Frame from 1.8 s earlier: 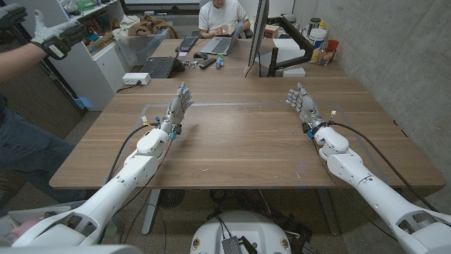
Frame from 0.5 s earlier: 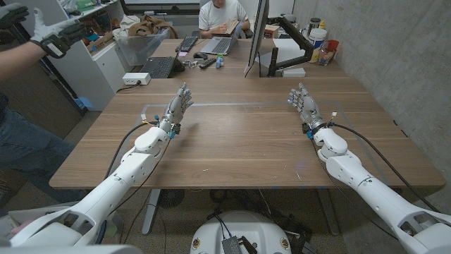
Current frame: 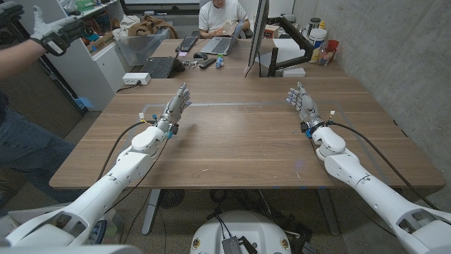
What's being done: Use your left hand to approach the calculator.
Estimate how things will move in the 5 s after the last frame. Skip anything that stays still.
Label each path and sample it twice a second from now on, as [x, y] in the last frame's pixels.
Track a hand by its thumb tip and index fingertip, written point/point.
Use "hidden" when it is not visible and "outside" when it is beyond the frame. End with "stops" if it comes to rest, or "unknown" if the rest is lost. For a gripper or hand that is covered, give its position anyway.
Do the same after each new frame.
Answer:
left robot hand: [185, 83]/[188, 91] [183, 84]/[186, 90] [182, 84]/[185, 90] [181, 85]/[183, 91] [179, 87]/[181, 92] [177, 88]/[178, 93] [175, 91]/[175, 95] [174, 92]/[171, 95] [172, 93]/[166, 95] [169, 96]/[162, 95] [167, 99]/[159, 97]

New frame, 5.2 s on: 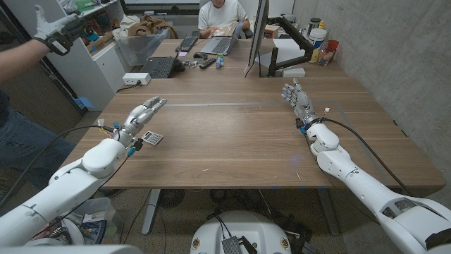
left robot hand: [166, 100]/[158, 97] [166, 104]/[157, 98] [164, 106]/[155, 99] [162, 108]/[153, 101] [162, 109]/[152, 101] [160, 111]/[151, 103] [159, 115]/[150, 106] [159, 118]/[148, 109] [159, 120]/[147, 110] [159, 122]/[148, 112] [161, 123]/[150, 114]

